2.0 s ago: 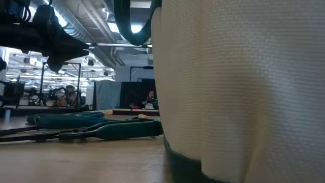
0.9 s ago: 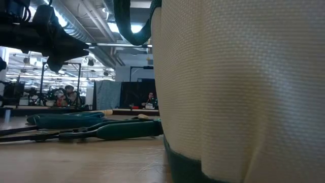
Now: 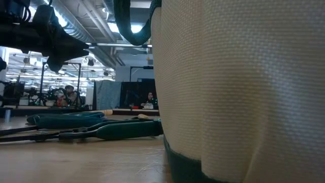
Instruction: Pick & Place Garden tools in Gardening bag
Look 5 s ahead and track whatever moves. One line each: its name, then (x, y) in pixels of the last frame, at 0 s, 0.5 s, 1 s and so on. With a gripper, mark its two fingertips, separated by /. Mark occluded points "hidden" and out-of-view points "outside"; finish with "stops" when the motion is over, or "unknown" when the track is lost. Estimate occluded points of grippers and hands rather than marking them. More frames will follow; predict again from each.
left gripper: (89, 47)/(89, 53) (89, 47)/(89, 53) (88, 28)/(88, 34) (82, 20)/(83, 29) (81, 21)/(82, 30) (82, 23)/(82, 31) (81, 22)/(81, 32) (83, 19)/(83, 28) (84, 16)/(85, 27) (86, 18)/(87, 28) (85, 20)/(87, 30)
right gripper: outside outside outside outside outside outside outside outside outside (180, 99)/(208, 97) (177, 111)/(205, 109)

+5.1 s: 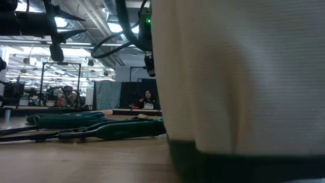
beige and green gardening bag: (241, 87) (244, 85) (236, 88) (233, 89) (233, 89) (233, 89) (233, 89) (233, 89) (233, 89) (229, 90) (225, 90)
bright green garden tool: (168, 123) (168, 123) hidden (146, 88) (141, 60) hidden hidden hidden hidden hidden hidden
left gripper: (85, 20)/(87, 31) (85, 20)/(87, 31) (85, 20)/(87, 31) (85, 20)/(87, 31) (85, 19)/(87, 29) (85, 14)/(87, 24) (85, 8)/(87, 19) (89, 10)/(91, 20) (84, 0)/(89, 6) (83, 0)/(88, 3) (81, 0)/(88, 0)
right gripper: (177, 114)/(204, 112) (178, 124)/(199, 122) (177, 121)/(194, 120) (165, 95)/(181, 94) (157, 63)/(173, 62) outside outside outside outside outside outside

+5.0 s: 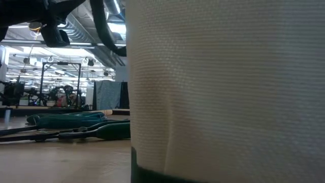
beige and green gardening bag: (225, 90) (219, 90) (213, 91) (207, 91) stops
left gripper: (81, 0)/(88, 0) (82, 0)/(88, 1) (82, 0)/(87, 2) (83, 0)/(87, 3) (83, 0)/(87, 3) (84, 0)/(87, 5) (84, 0)/(87, 5) (84, 0)/(88, 5) (84, 0)/(88, 5) (87, 1)/(90, 10) (89, 2)/(92, 12)

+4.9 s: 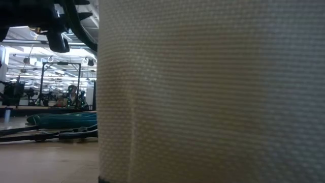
beige and green gardening bag: (210, 91) (210, 91) (210, 91) (210, 91) (210, 91) (210, 91) (210, 91) (247, 87) (249, 87) (249, 87) (260, 86)
left gripper: (90, 3)/(92, 14) (86, 1)/(90, 5) outside outside outside outside outside outside outside outside outside

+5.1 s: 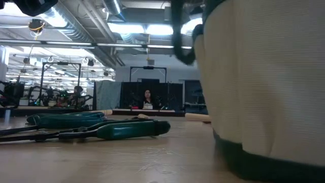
left gripper: outside outside outside outside (148, 7)/(149, 9) outside (193, 0)/(193, 0) (196, 0)/(197, 3) (194, 15)/(194, 19) (184, 27)/(184, 31) (175, 36)/(175, 40)

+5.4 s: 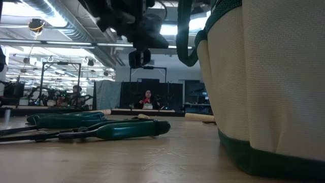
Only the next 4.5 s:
green-handled pruning shears: (81, 116) (81, 116) (81, 116) (81, 116) (81, 116) (81, 116) (82, 117) (85, 114) (118, 70) (156, 26)
left gripper: (168, 43)/(167, 47) (131, 63)/(128, 65) (101, 82)/(91, 83) (86, 99)/(65, 99) (89, 112)/(65, 111) (86, 121)/(61, 121) (85, 123)/(67, 122) (88, 119)/(73, 119) (121, 72)/(110, 72) (160, 27)/(150, 28)

